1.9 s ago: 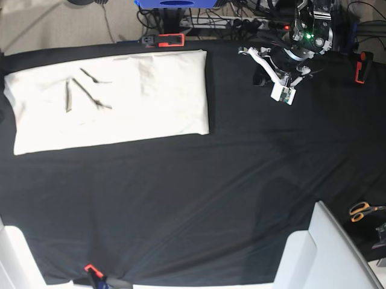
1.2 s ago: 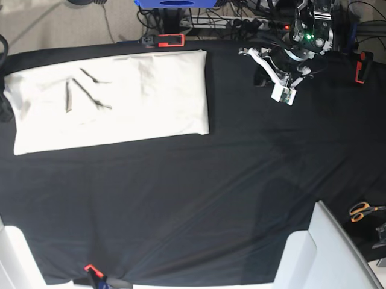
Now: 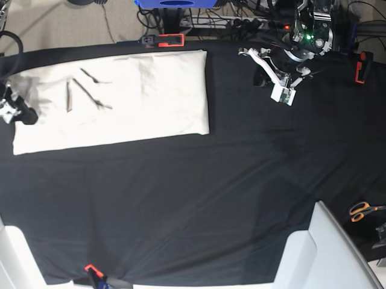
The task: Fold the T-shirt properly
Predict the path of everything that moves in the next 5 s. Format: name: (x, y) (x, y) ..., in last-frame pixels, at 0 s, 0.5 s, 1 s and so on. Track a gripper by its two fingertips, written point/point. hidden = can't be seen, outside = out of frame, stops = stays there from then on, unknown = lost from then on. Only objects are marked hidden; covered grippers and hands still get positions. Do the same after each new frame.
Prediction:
white T-shirt: (112, 100) (114, 99) (115, 98) (127, 98) (138, 98) (145, 96) (152, 95) stops
robot's left gripper: (256, 84)/(256, 84) (256, 81)/(256, 81) (271, 87)/(271, 87) (292, 68)/(292, 68) (310, 58)/(309, 58) (304, 51)/(304, 50) (322, 46)/(322, 46) (324, 43)/(324, 43) stops
robot's right gripper: (36, 118)/(27, 108) (40, 111)/(38, 109) (44, 110)/(42, 109) (60, 120)/(57, 120) (105, 108)/(101, 109) (141, 111)/(137, 112) (159, 94)/(154, 95) (163, 104)/(158, 104) (171, 97)/(167, 97) (172, 104)/(167, 104) (171, 104)/(166, 104)

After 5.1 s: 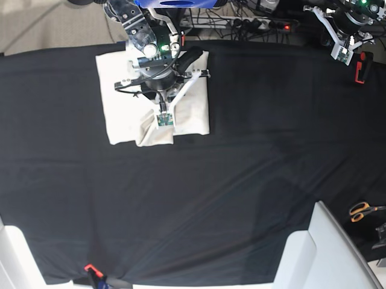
robot's left gripper: (325, 44)/(324, 43) (325, 47)/(324, 47) (324, 46)/(324, 46) (324, 53)/(324, 53) (279, 65)/(279, 65) (260, 101)/(260, 101) (254, 125)/(254, 125) (253, 104)/(232, 94) (246, 101)/(223, 92) (218, 92)/(198, 85) (179, 95)/(160, 88)
robot's right gripper: (171, 104)/(166, 104) (194, 103)/(172, 107) (208, 116)/(183, 127) (146, 91)/(146, 91) (171, 58)/(170, 58) (181, 61)/(181, 61) (182, 66)/(182, 67) (128, 101)/(128, 101) (128, 98)/(128, 99) stops

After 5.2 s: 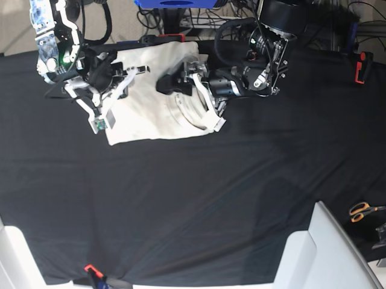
white T-shirt: (155, 93) (159, 100) (166, 109) (161, 120) (158, 120) (158, 119) (158, 125) (160, 132) stops
robot's left gripper: (177, 95)/(160, 88) (178, 103)/(175, 102) (185, 122)/(183, 118) (176, 150)/(175, 145) (157, 143)/(157, 138) (159, 143)/(159, 138) (166, 154)/(166, 141) (166, 187)/(166, 158) (166, 207)/(160, 177) (233, 155)/(233, 155) (286, 78)/(286, 77)
robot's right gripper: (125, 98)/(125, 98) (113, 102)/(113, 102) (101, 107)/(101, 107) (101, 107)/(100, 107) (87, 111)/(87, 111) (87, 111)/(87, 111) (87, 111)/(87, 111) (88, 111)/(87, 111) (90, 115)/(90, 115) (106, 150)/(106, 151) (141, 164)/(140, 164)

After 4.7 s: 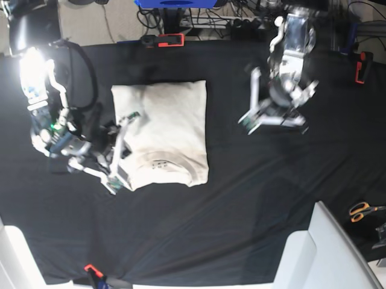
robot's left gripper: (266, 112)/(265, 112) (282, 78)/(282, 78) (281, 77)/(281, 77) (281, 77)/(281, 76) (277, 83)/(277, 83) (225, 157)/(225, 157) (196, 173)/(196, 173) (190, 177)/(189, 177) (182, 183)/(182, 183) (220, 206)/(219, 206) (247, 85)/(246, 85)
robot's right gripper: (129, 155)/(129, 155) (142, 169)/(142, 169) (130, 169)/(130, 169) (120, 179)/(120, 179) (154, 177)/(153, 177) (118, 151)/(118, 152) (100, 144)/(100, 144) (100, 143)/(100, 143) (100, 140)/(100, 140) (99, 130)/(99, 130) (60, 88)/(60, 88)

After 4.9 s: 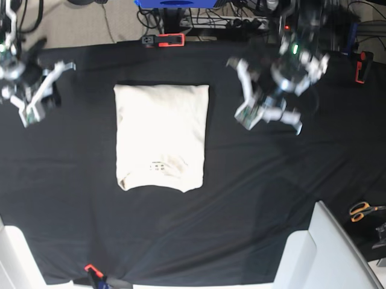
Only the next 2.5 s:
robot's left gripper: (240, 119)/(240, 118) (241, 16)/(240, 16) outside outside outside outside
robot's right gripper: (60, 110)/(59, 110) (42, 27)/(41, 27) outside outside outside outside

